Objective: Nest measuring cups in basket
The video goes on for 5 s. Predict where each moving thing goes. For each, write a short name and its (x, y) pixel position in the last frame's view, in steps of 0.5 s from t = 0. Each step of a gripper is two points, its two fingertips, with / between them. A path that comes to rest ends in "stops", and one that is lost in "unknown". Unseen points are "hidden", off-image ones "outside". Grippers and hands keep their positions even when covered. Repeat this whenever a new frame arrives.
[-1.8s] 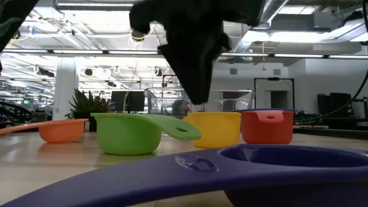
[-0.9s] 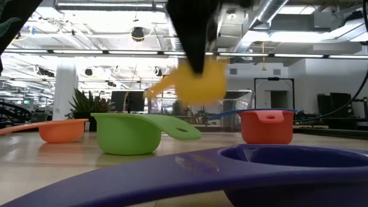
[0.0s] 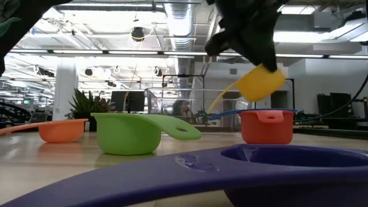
yellow measuring cup: (256, 85) (265, 85) (260, 104) (260, 104) (260, 104) (260, 104) (260, 104) (260, 108) (260, 115) (260, 119) (260, 119)
robot's left gripper: (273, 70)/(273, 70) (280, 73)/(282, 72) (270, 86)/(277, 84) (269, 68)/(278, 63) (239, 67)/(246, 63) (284, 68)/(290, 66) (281, 85)/(281, 85) (287, 94)/(287, 94) (218, 86)/(218, 86) (229, 88)/(229, 88) (302, 106)/(302, 106)

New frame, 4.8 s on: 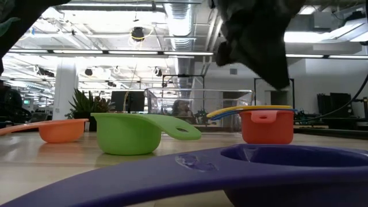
robot's left gripper: (286, 87)/(286, 87) (294, 106)/(294, 106) (266, 115)/(266, 115) (243, 106)/(243, 106) (256, 118)/(256, 118) (233, 120)/(233, 120) (229, 107)/(229, 107) (160, 70)/(160, 70) (121, 24)/(118, 22) (65, 106)/(65, 106) (63, 121)/(63, 121)

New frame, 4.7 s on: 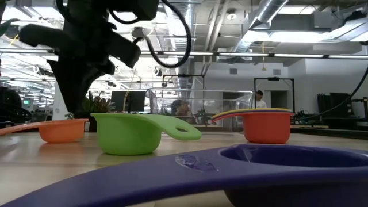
orange measuring cup: (53, 130) (87, 130) (230, 133) (252, 134) (252, 134) (254, 134) stops
green measuring cup: (139, 132) (139, 132) (141, 133) (141, 133) (141, 133) (201, 133) (224, 132) stops
teal measuring cup: hidden hidden hidden hidden (2, 136) (110, 134) (152, 134) stops
robot's left gripper: (71, 112)/(71, 112) (67, 127)/(67, 127) (115, 74)/(115, 74) outside outside (172, 113)/(172, 113) (198, 6)/(198, 6) (304, 39)/(304, 38) (312, 121)/(312, 121) (297, 132)/(297, 132) (310, 100)/(310, 100)

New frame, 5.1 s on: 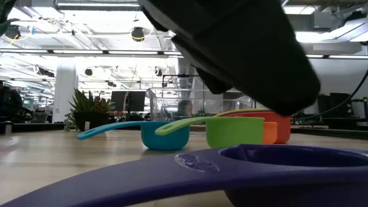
purple measuring cup: (241, 181) (256, 181) (335, 160) stops
robot's left gripper: (305, 102)/(305, 102) outside (330, 97)/(330, 97) (155, 49)/(155, 49) (103, 34)/(103, 34) (73, 32)/(73, 32) (98, 27)/(98, 27) (99, 32)/(99, 32) (101, 41)/(101, 41) (101, 50)/(101, 50) (100, 47)/(100, 47)
robot's right gripper: outside outside outside outside outside/(278, 0) (212, 49)/(212, 51) (220, 74)/(220, 74) (216, 76)/(214, 77) (211, 78)/(208, 84) (237, 87)/(216, 84) (251, 99)/(223, 92)

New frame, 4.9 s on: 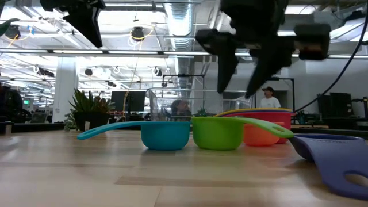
yellow measuring cup: (261, 121) (261, 121) (261, 121) (270, 122) (274, 122) stops
red measuring cup: (262, 126) (262, 126) (262, 126) (271, 126) (276, 126) stops
blue measuring cup: (261, 124) (261, 124) (261, 124) (271, 124) (275, 124) stops
orange measuring cup: (259, 134) (259, 134) (259, 134) (273, 134) (274, 135) (271, 135) stops
green measuring cup: (228, 132) (228, 132) (228, 132) (221, 131) (207, 108) (191, 77) (295, 59) (304, 86) (282, 95) (277, 94) (277, 94)
teal measuring cup: (152, 134) (152, 134) (152, 134) (146, 134) (142, 134) (139, 133) stops
robot's right gripper: (247, 95)/(221, 89) (245, 102)/(218, 93) (258, 116)/(229, 106) (250, 143)/(223, 131) (217, 124)/(209, 120) (211, 68)/(211, 68) (321, 48)/(321, 48) (317, 79)/(317, 79) (290, 88)/(290, 88) (292, 87)/(288, 87) (287, 86)/(284, 86)

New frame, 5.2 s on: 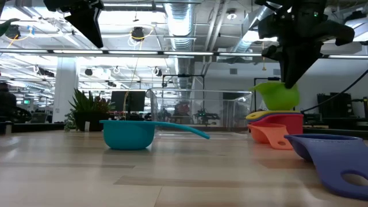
orange measuring cup: (271, 135) (271, 135) (271, 135) (271, 135) (268, 135) (266, 134) (265, 134) (265, 134) (263, 134) (260, 134) (260, 134)
green measuring cup: (278, 95) (275, 119) stops
teal measuring cup: (139, 133) (139, 133) (139, 133) (139, 133) (139, 133) (139, 133) (139, 133) (139, 133) (211, 132) (266, 135) (277, 135)
robot's left gripper: (101, 48)/(101, 48) (101, 48)/(101, 48) (101, 48)/(101, 48) (101, 48)/(101, 48) (101, 48)/(101, 48) (108, 45)/(108, 45) (143, 70)/(143, 70) (74, 133)/(74, 133) (170, 90)/(170, 90) (105, 80)/(105, 80) (81, 55)/(81, 55)
robot's right gripper: (287, 86)/(284, 86) (283, 87)/(278, 87) (302, 88)/(293, 90) (288, 123)/(280, 122) (265, 116)/(260, 115) (258, 74)/(250, 78) (310, 67)/(303, 70) (355, 51)/(347, 53) (357, 48)/(348, 50) (303, 49)/(294, 48) (288, 89)/(277, 86)

